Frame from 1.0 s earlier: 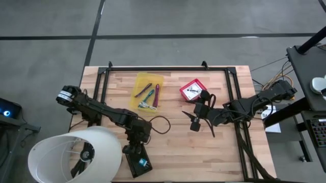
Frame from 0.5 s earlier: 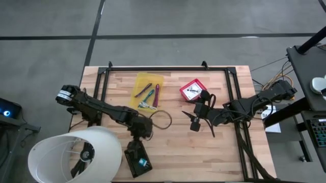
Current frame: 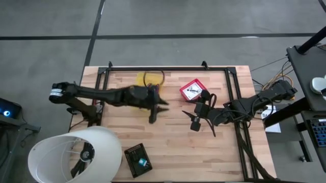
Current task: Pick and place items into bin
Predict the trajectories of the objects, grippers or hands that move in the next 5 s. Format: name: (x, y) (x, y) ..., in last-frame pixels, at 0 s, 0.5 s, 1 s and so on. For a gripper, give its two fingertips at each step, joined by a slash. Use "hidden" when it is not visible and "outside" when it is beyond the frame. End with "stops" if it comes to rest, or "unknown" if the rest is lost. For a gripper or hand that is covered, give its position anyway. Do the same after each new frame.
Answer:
robot's left gripper: (168, 103)/(169, 107) (154, 87)/(154, 87) (132, 93)/(132, 93) (130, 101)/(130, 101) (126, 101)/(126, 101) (127, 103)/(127, 103) (127, 101)/(127, 101) (129, 102)/(129, 102) (131, 107)/(131, 107) stops
robot's right gripper: (182, 110)/(185, 102) (182, 110)/(185, 102) (182, 106)/(185, 99) (182, 102)/(185, 96) (171, 115)/(171, 109) (174, 97)/(174, 97) (197, 107)/(197, 107) (206, 106)/(206, 106) stops

